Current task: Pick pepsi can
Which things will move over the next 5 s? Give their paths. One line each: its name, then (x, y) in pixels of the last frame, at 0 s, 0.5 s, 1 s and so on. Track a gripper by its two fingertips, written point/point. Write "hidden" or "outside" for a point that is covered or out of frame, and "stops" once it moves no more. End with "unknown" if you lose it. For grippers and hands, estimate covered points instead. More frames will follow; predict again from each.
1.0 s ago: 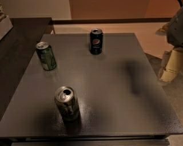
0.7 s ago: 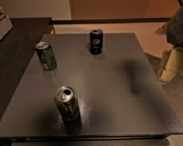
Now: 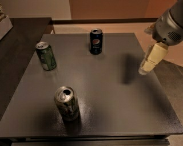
dark blue Pepsi can: (96, 42) (96, 42) (96, 42) (96, 42) (96, 42) (96, 42) (96, 41) (97, 41) (97, 40) (100, 34) (103, 29)
robot gripper: (142, 72)/(145, 31) (131, 66)/(136, 31) (119, 59)/(127, 30) (110, 53)/(119, 29) (103, 51)/(112, 29) (96, 48)/(105, 29) (93, 46)/(101, 30) (93, 43)/(99, 31) (92, 40)/(97, 32) (95, 35)/(100, 26) (99, 29)/(103, 20)

